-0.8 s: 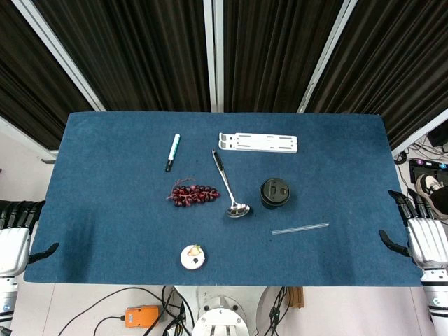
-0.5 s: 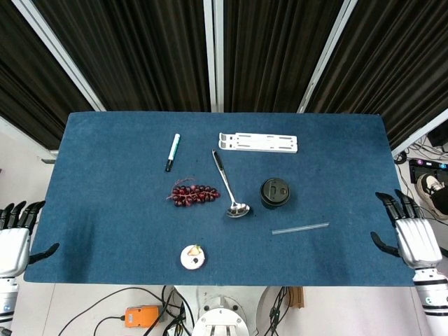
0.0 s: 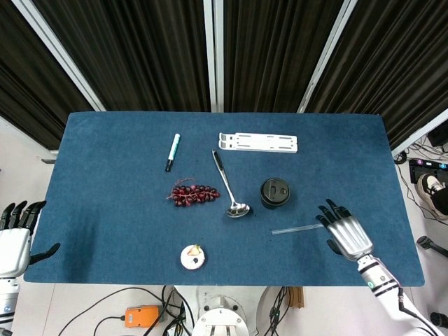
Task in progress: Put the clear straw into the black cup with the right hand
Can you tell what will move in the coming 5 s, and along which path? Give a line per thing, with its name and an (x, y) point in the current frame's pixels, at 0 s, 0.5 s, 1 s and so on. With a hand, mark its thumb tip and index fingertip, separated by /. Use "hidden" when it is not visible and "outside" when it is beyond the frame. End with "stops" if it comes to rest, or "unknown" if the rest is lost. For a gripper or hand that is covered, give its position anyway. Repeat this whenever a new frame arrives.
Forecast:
clear straw: (300, 228) (300, 228) (301, 229) (304, 225) (299, 206) (279, 181) (277, 179) (276, 180) (280, 182) (283, 188) (286, 187)
right robot hand: (328, 241)/(316, 216) (302, 232)/(291, 218) (302, 233)/(291, 218) (304, 228)/(297, 214) (298, 208)/(297, 196) (279, 186)/(279, 175) (277, 184)/(276, 174) (275, 184)/(275, 174) (280, 186)/(281, 175) (284, 190)/(281, 173) (309, 194)/(311, 158)

